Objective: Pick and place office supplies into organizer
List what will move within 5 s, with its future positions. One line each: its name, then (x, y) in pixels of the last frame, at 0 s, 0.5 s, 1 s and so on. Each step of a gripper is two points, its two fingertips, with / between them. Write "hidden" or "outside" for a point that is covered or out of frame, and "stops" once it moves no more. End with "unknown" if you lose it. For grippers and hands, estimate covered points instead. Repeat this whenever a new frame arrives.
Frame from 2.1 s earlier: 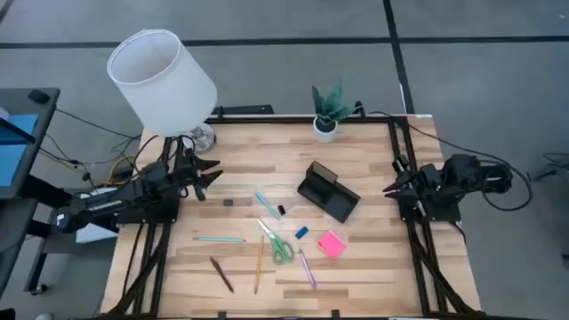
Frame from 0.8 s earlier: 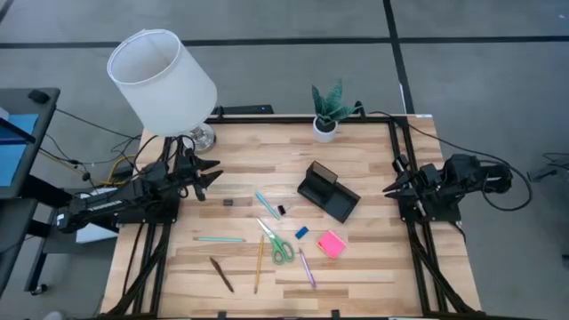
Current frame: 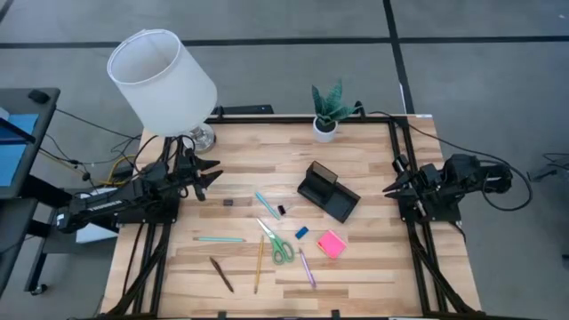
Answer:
robot's left gripper: (220, 162)/(223, 171) (220, 162)/(223, 171) (220, 162)/(223, 171) (220, 162)/(223, 171) (220, 162)/(223, 171) (220, 162)/(223, 171) (220, 162)/(223, 171) (220, 162)/(223, 171) (220, 160)/(223, 168) (225, 177)/(225, 187) (226, 178)/(229, 186)

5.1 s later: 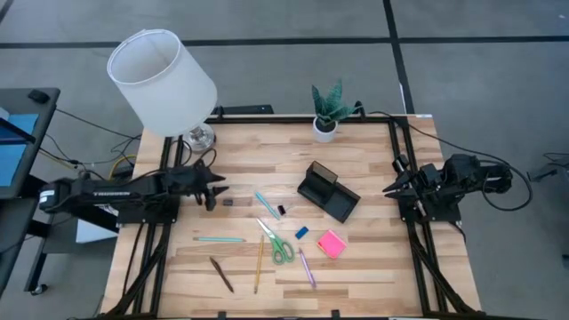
robot's right gripper: (383, 195)/(382, 192) (383, 195)/(382, 192) (395, 186)/(394, 182) (338, 207)/(337, 204) (334, 240)/(334, 237) (334, 262)/(334, 260) (340, 257)/(340, 254) (339, 251)/(340, 246) (333, 249)/(333, 244) (328, 248)/(329, 243) (329, 252)/(330, 247)

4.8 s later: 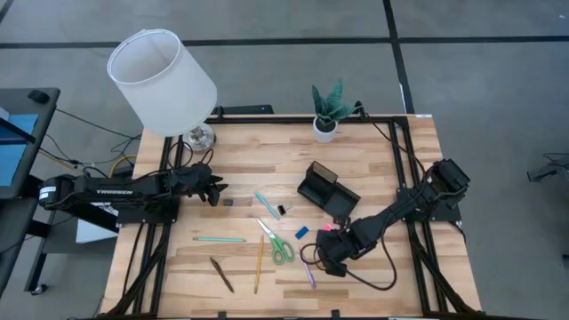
pink sticky note pad: (331, 237) (331, 234) (331, 230) (330, 227) (326, 226) (334, 209) (338, 199) stops
robot's left gripper: (223, 179)/(228, 184) (223, 179)/(228, 185) (223, 178)/(228, 184) (223, 178)/(227, 184) (222, 179)/(227, 185) (222, 179)/(227, 185) (223, 180)/(227, 186) (223, 180)/(227, 186) (232, 183)/(235, 189) (245, 188)/(247, 196) (234, 193)/(240, 201)
robot's right gripper: (329, 249)/(329, 244) (331, 250)/(332, 246) (331, 246)/(332, 242) (331, 239)/(332, 234) (331, 235)/(331, 235) (339, 213)/(339, 213) (345, 199)/(345, 199) (340, 208)/(342, 204) (347, 205)/(350, 198) (340, 193)/(345, 187) (327, 199)/(332, 193)

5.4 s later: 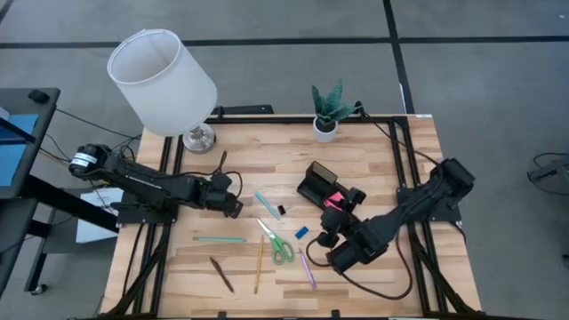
robot's left gripper: (226, 194)/(233, 199) (225, 198)/(234, 202) (226, 196)/(234, 199) (221, 192)/(229, 197) (218, 189)/(227, 192) (212, 189)/(221, 191) (218, 190)/(225, 192) (268, 183)/(274, 187) (296, 181)/(300, 187) (319, 182)/(323, 188) (314, 177)/(318, 186)
robot's right gripper: (323, 205)/(327, 199) (320, 211)/(324, 204) (320, 214)/(324, 208) (318, 216)/(322, 209) (318, 216)/(322, 210) (318, 216)/(322, 210) (317, 216)/(321, 210) (314, 214)/(318, 208) (314, 207)/(319, 200) (314, 210)/(319, 203) (314, 214)/(319, 207)

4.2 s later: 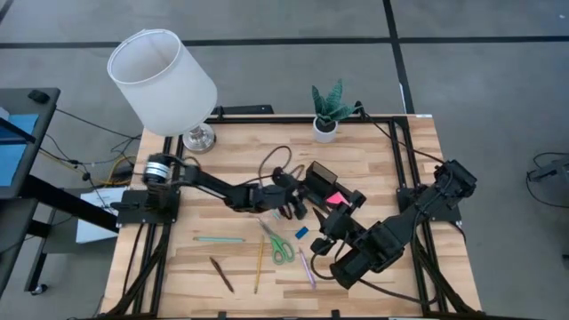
robot's left gripper: (310, 183)/(314, 189) (316, 179)/(320, 186) (313, 177)/(316, 187) (314, 179)/(319, 191) (289, 196)/(290, 209) (267, 186)/(268, 199) (246, 182)/(252, 194) (269, 194)/(271, 207) (281, 198)/(285, 214) stops
robot's right gripper: (314, 207)/(319, 200) (314, 212)/(319, 205) (314, 215)/(319, 208) (314, 217)/(319, 210) (314, 218)/(319, 211) (315, 221)/(319, 213) stops

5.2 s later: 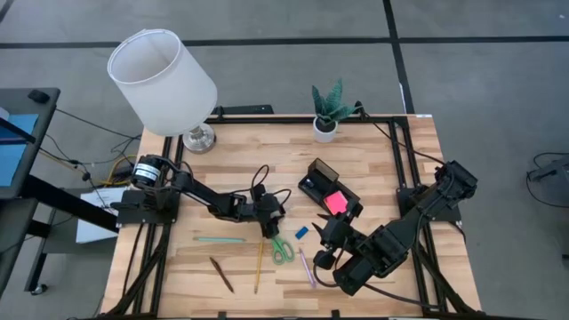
black binder clip: (282, 210) (298, 201) (311, 193) (310, 187) hidden hidden hidden (314, 188) stops
robot's left gripper: (280, 203)/(284, 214) (290, 202)/(292, 209) (305, 188)/(307, 196) (306, 183)/(306, 191) (306, 179)/(306, 187) (307, 177)/(308, 189) (317, 187)/(316, 199) (271, 186)/(270, 197) (253, 193)/(254, 203) (240, 198)/(240, 208) (238, 201)/(239, 211)

